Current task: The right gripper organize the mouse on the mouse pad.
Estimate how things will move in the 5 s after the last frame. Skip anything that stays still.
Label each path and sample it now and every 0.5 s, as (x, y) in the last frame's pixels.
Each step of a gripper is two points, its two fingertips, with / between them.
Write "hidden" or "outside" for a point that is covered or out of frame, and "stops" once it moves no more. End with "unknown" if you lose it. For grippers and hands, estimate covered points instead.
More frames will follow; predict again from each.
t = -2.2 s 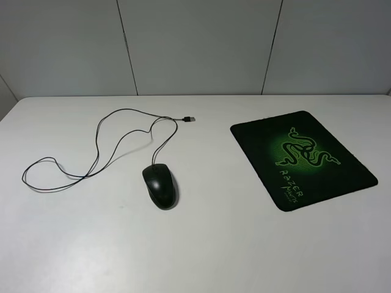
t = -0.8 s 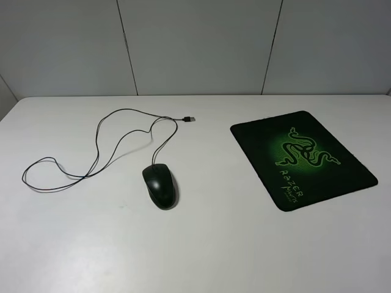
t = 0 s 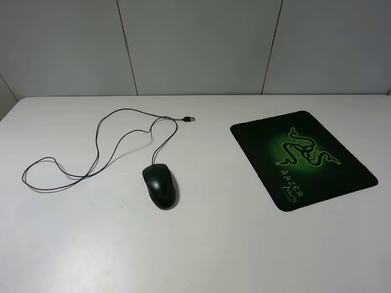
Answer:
right gripper: outside outside outside (183, 150)/(243, 123) (151, 162)/(206, 139) (122, 174)/(174, 154) (125, 188)/(172, 169) (137, 190)/(181, 172) (140, 197)/(181, 180) (145, 197)/(177, 182) (151, 193)/(174, 181)

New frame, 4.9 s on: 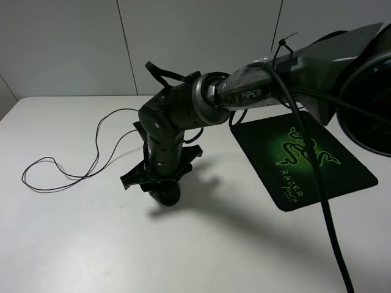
black wired mouse: (162, 184) (163, 180) (171, 164) (188, 141) (232, 117) (274, 102) (292, 114) (304, 134) (312, 151) (309, 159) (310, 160)
right gripper: (152, 194)/(173, 183) (151, 189)/(175, 178) (157, 172)/(182, 161) (173, 148)/(200, 137) (217, 125)/(245, 112) (260, 111)/(287, 97) (278, 123)/(305, 110) (290, 140)/(316, 129) (298, 156)/(323, 146) (293, 164)/(323, 152) (288, 161)/(329, 148)

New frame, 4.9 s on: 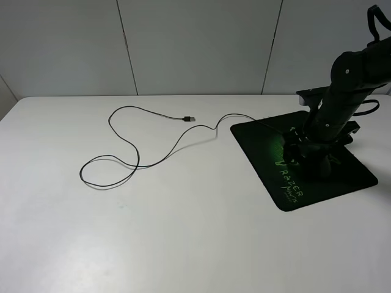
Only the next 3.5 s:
right gripper: (288, 164)/(328, 150) (288, 152)/(333, 140) outside outside outside outside outside outside

